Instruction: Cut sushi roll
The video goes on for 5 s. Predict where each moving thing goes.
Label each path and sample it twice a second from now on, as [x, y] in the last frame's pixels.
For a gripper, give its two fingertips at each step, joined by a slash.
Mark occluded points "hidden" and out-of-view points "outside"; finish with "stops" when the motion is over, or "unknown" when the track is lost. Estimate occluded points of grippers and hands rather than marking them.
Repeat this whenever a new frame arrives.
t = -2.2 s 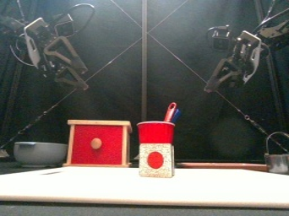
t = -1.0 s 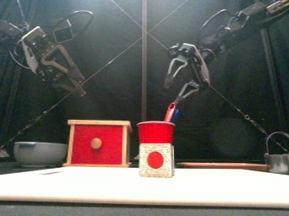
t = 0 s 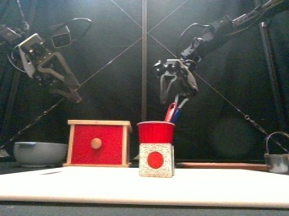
red plastic knife: [163, 133] [162, 132] [162, 131] [161, 130] [161, 125] [161, 119] [166, 106] [174, 88] [181, 75] [178, 87] [180, 89]
robot's left gripper: [82, 96]/[80, 85] [80, 100]/[78, 89] [80, 100]/[78, 90] [79, 102]/[77, 92] [78, 102]/[77, 92] [77, 104]/[76, 94] [77, 104]/[75, 95] [96, 80]/[91, 71] [133, 97]/[133, 88] [155, 103]/[159, 96] [160, 107]/[163, 104]
robot's right gripper: [161, 97]/[171, 108] [159, 90]/[169, 103] [155, 87]/[165, 101] [153, 99]/[163, 111] [157, 105]/[161, 109] [158, 105]/[159, 106] [172, 60]/[172, 61] [209, 50]/[208, 52] [201, 59]/[201, 60] [200, 64]/[199, 65] [201, 67]/[201, 68]

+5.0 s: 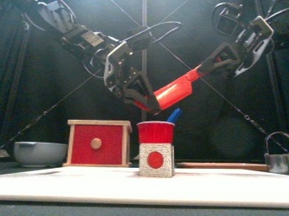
red plastic knife: [180, 89] [176, 106] [175, 127] [175, 129] [174, 139] [174, 145] [173, 135] [172, 126] [175, 121] [190, 132] [185, 128]
robot's left gripper: [160, 107]/[163, 104] [152, 120]/[154, 117] [142, 130]/[143, 128] [141, 136]/[142, 134] [139, 147]/[141, 146] [131, 156]/[133, 157] [126, 159]/[128, 161] [127, 136]/[129, 136] [125, 140]/[126, 139] [113, 158]/[113, 160] [117, 142]/[118, 142]
robot's right gripper: [202, 67]/[201, 69] [206, 94]/[205, 96] [209, 122]/[208, 124] [212, 123]/[211, 124] [212, 124]/[211, 125] [212, 151]/[211, 151] [208, 148]/[207, 148] [203, 118]/[202, 119] [218, 113]/[217, 114] [232, 130]/[231, 131] [221, 118]/[220, 118]

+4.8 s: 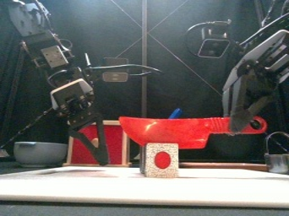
red plastic knife: [190, 131] [178, 124] [178, 125] [175, 123] [171, 119] [169, 120] [170, 125] [174, 130] [174, 129] [174, 130] [172, 139]
robot's left gripper: [114, 156]/[114, 158] [119, 123]/[120, 122] [121, 117]/[120, 111] [116, 114]/[112, 104] [134, 117]/[136, 111] [135, 118]/[137, 116] [135, 130]/[136, 128] [136, 131]/[137, 130] [137, 125]/[138, 123] [136, 126]/[137, 124] [133, 137]/[135, 136]
robot's right gripper: [227, 124]/[226, 124] [214, 119]/[213, 120] [212, 121]/[211, 121] [214, 121]/[213, 121] [206, 113]/[205, 113] [205, 113]/[204, 113] [211, 117]/[210, 118] [213, 125]/[212, 126] [213, 125]/[212, 126] [213, 128]/[212, 129] [212, 135]/[211, 135]

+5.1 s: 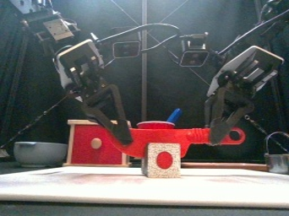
red plastic knife: [172, 141] [168, 156] [167, 131] [170, 129] [173, 127] [176, 126] [175, 138] [175, 152] [173, 146] [177, 136] [203, 108]
robot's left gripper: [132, 143]/[133, 142] [126, 158]/[127, 160] [128, 133]/[129, 133] [127, 127]/[127, 126] [127, 132]/[127, 130] [125, 132]/[126, 130] [124, 138]/[124, 137] [116, 164]/[116, 166] [114, 162]/[114, 164] [118, 138]/[119, 137] [129, 101]/[130, 95]
robot's right gripper: [213, 138]/[212, 138] [213, 154]/[212, 154] [210, 123]/[209, 124] [222, 117]/[221, 118] [228, 119]/[227, 120] [231, 120]/[229, 121] [232, 128]/[231, 129] [232, 151]/[231, 152] [233, 156]/[232, 157] [228, 123]/[227, 124] [245, 96]/[244, 98]

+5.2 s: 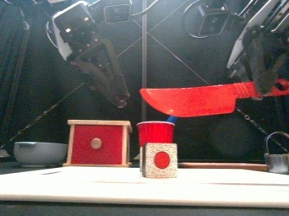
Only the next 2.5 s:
red plastic knife: [212, 98] [244, 106] [271, 119] [277, 152] [275, 173] [275, 173]
robot's left gripper: [129, 102]/[131, 95] [127, 101]/[129, 95] [119, 99]/[118, 91] [103, 82]/[92, 64] [94, 87]/[81, 69] [91, 84]/[78, 62]
robot's right gripper: [258, 89]/[257, 90] outside outside outside [255, 106]/[278, 136] [214, 69]/[216, 94]

